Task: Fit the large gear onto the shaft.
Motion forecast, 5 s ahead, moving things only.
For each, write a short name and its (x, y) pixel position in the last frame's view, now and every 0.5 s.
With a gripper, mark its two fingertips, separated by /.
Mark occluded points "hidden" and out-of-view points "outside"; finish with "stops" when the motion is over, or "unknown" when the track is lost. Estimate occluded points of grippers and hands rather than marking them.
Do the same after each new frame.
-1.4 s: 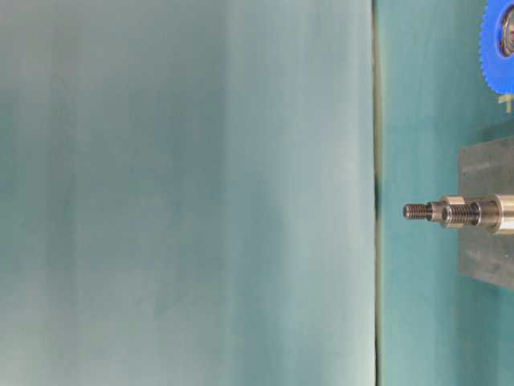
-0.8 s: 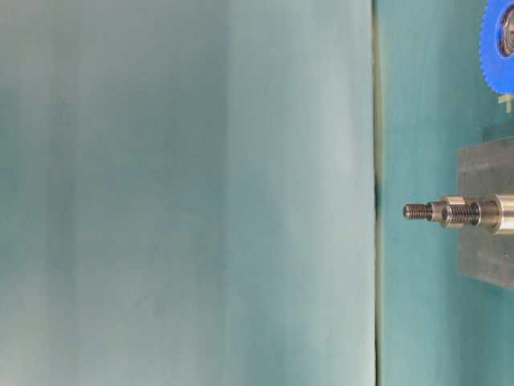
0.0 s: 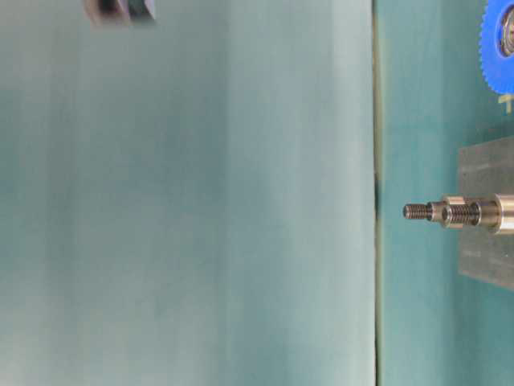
large blue gear: (512, 33) (512, 33) (512, 33) (512, 33) (512, 33) (512, 33) (432, 81) (394, 187) (404, 202) (409, 209) (408, 210)
robot's right gripper: outside (475, 17)/(444, 14) (508, 44)/(470, 35) outside/(481, 20) outside/(494, 24) outside/(496, 24) (412, 93)/(399, 82) (380, 189)/(370, 172) (391, 207)/(380, 190) (395, 210)/(384, 193) (394, 212)/(384, 194)

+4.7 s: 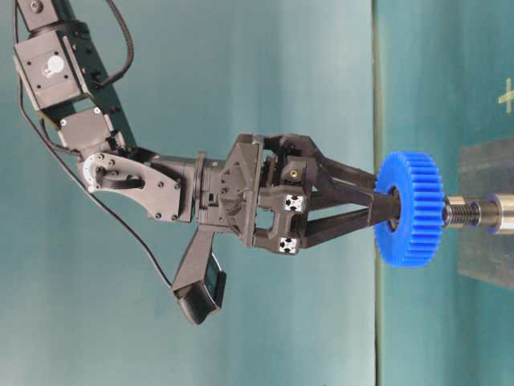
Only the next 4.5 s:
large blue gear: (409, 209) (408, 210) (421, 210) (429, 211) stops
robot's right gripper: (394, 211)/(384, 193) (396, 214)/(383, 193) (391, 221)/(375, 193) (409, 246)/(390, 216) (415, 255)/(394, 224) (415, 256)/(393, 224) (430, 264)/(403, 232) (405, 261)/(381, 230) (399, 247)/(376, 218) unknown

